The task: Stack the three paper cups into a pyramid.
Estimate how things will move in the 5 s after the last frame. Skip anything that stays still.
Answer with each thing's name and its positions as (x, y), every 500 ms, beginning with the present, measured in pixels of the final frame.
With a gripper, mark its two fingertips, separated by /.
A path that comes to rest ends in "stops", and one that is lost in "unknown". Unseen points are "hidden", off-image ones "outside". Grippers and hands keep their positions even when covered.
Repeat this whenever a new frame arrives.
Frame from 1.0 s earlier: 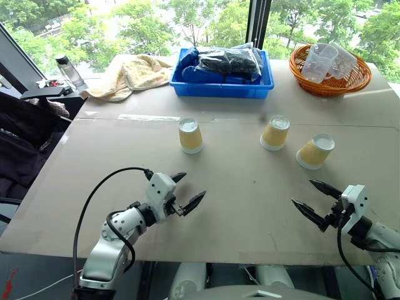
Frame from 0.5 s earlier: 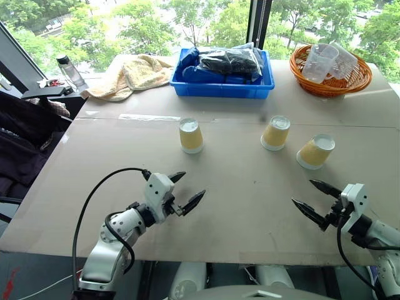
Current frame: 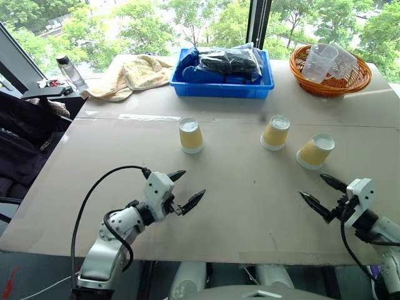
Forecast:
yellow paper cup: (314, 152) (312, 151) (311, 150) (311, 150) (289, 189) (246, 189) (243, 188) (242, 189) (242, 189) (244, 189) (242, 187)
yellow paper cup: (275, 133) (273, 133) (271, 132) (271, 132) (269, 132) (272, 133) (271, 133) (271, 133) (271, 133) (281, 145) (279, 197)
left gripper: (186, 171)/(206, 189) (214, 138)/(228, 168) (218, 149)/(227, 182) (219, 149)/(228, 182) (213, 156)/(222, 189) (204, 154)/(212, 189) (199, 136)/(213, 166) (194, 112)/(214, 137) (199, 120)/(217, 144) (201, 129)/(216, 156) (201, 150)/(209, 182)
right gripper: (320, 174)/(299, 191) (331, 136)/(305, 145) (326, 137)/(302, 145) (325, 137)/(304, 143) (299, 172)/(283, 187) (256, 171)/(240, 191) (267, 143)/(249, 160) (284, 112)/(264, 124) (281, 117)/(260, 127) (291, 129)/(273, 139) (288, 178)/(271, 194)

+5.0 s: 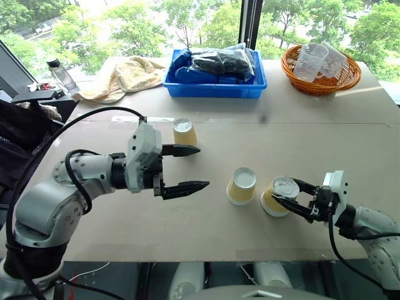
yellow paper cup: (279, 197) (274, 189) (273, 190) (275, 189) (277, 191) (277, 191) (279, 191) (278, 191) (277, 190) stops
yellow paper cup: (185, 136) (187, 136) (187, 136) (191, 135) (192, 135) (191, 135) (203, 125) (246, 151) (273, 171) stops
left gripper: (201, 150)/(209, 182) (204, 156)/(209, 192) (202, 151)/(210, 187) (166, 116)/(190, 130) (168, 118)/(191, 129) (183, 117)/(204, 126) (196, 111)/(217, 119) (249, 132)/(264, 155) (271, 149)/(282, 180) (216, 155)/(230, 177) (173, 159)/(189, 176)
right gripper: (288, 178)/(271, 194) (282, 171)/(265, 187) (277, 169)/(263, 194) (305, 155)/(294, 187) (312, 142)/(299, 174) (311, 143)/(298, 174) (314, 148)/(300, 178) (318, 153)/(304, 184) (321, 157)/(305, 186) (322, 163)/(305, 187) (323, 167)/(305, 187)

